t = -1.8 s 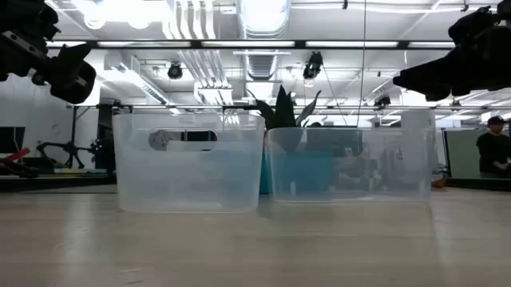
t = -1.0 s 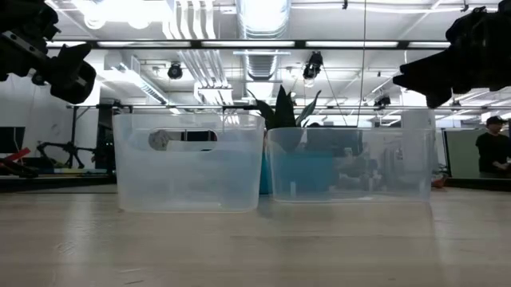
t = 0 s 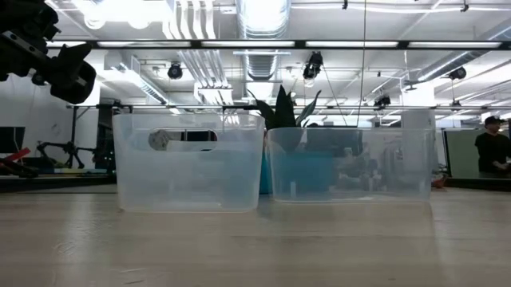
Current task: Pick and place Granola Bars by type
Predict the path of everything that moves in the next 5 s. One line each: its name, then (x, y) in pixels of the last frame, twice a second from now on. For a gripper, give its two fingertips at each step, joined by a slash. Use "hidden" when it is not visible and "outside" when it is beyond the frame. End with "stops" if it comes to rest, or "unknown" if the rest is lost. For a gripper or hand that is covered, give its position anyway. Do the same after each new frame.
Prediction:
robot's right gripper: outside outside/(377, 10) (442, 29)/(398, 45) (509, 18)/(437, 41) outside/(498, 106) outside outside outside outside (495, 133)/(494, 133) (342, 35)/(342, 35)

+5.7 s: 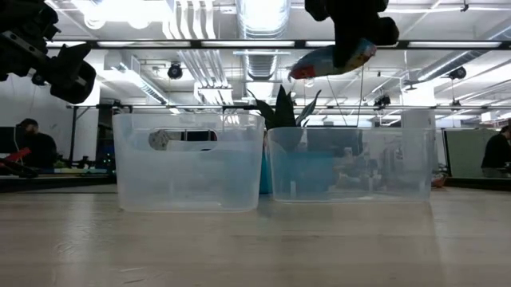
frosted plastic bin with handle slots: (188, 163) (188, 163) (188, 163) (188, 163) (188, 163) (182, 163) (178, 163) stops
blue granola bar: (332, 61) (352, 86) (365, 121) (369, 145) (378, 162) (383, 173) (385, 177) stops
robot's right gripper: (342, 68)/(343, 68) (366, 99)/(366, 99) (358, 126)/(359, 126) (371, 155)/(372, 155) (386, 172)/(387, 172) (387, 180)/(391, 180) (373, 158)/(395, 160) (347, 92)/(363, 97) (316, 21)/(328, 36) outside outside

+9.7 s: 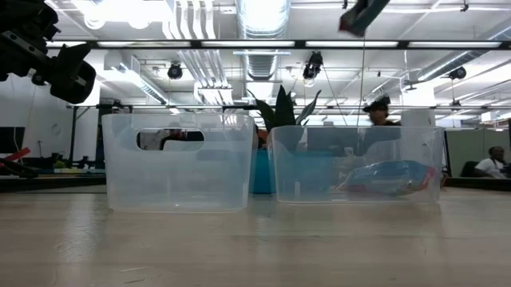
blue granola bar: (386, 178) (386, 178) (386, 178) (389, 178) (394, 177) (398, 177) stops
pale blue granola bar with red ends: (367, 8) (344, 78) (341, 115) (347, 137) (357, 155) (366, 173) (368, 177) stops
robot's right gripper: (365, 17)/(366, 17) (333, 93)/(333, 93) (334, 130)/(335, 130) (339, 144)/(339, 144) (355, 175)/(356, 175) (350, 174)/(359, 173) (338, 139)/(357, 138) (334, 95)/(343, 95) (374, 71)/(369, 70) (412, 87)/(405, 84) (420, 126)/(409, 120)

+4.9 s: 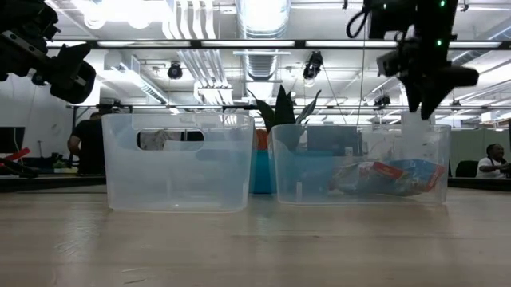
green and orange granola bar: (417, 183) (417, 183) (417, 183) (420, 183) (431, 175) (412, 124) (403, 73) (386, 25) hidden (312, 43) (296, 90)
robot's right gripper: (422, 118)/(412, 112) (422, 151)/(412, 144) (425, 173)/(415, 167) (430, 188)/(421, 184) (434, 179)/(434, 179) (414, 131)/(414, 131) (407, 79)/(407, 79) (389, 32)/(389, 32) outside (319, 36)/(320, 37) (303, 104)/(303, 104)

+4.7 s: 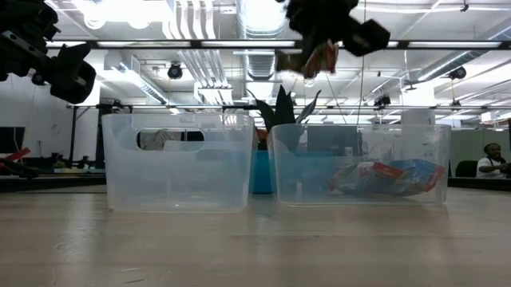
clear plastic bin: (360, 164) (360, 164) (360, 164) (367, 164) (376, 164) (381, 163) stops
blue granola bar: (399, 177) (399, 177) (399, 177) (408, 177) (420, 177) (425, 177) stops
pale blue granola bar with red ends: (367, 178) (367, 178) (367, 178) (377, 178) (389, 179) (395, 179) stops
green and orange granola bar: (307, 61) (288, 109) (316, 137) (339, 166) (352, 179) (358, 180) stops
robot's right gripper: (309, 67)/(310, 67) (290, 114)/(290, 114) (315, 143)/(315, 144) (336, 175)/(337, 175) (342, 186)/(347, 188) (354, 154)/(371, 160) (328, 88)/(341, 96) (307, 29)/(315, 41) (317, 12)/(317, 24) (330, 51)/(325, 49) (340, 77)/(331, 73)

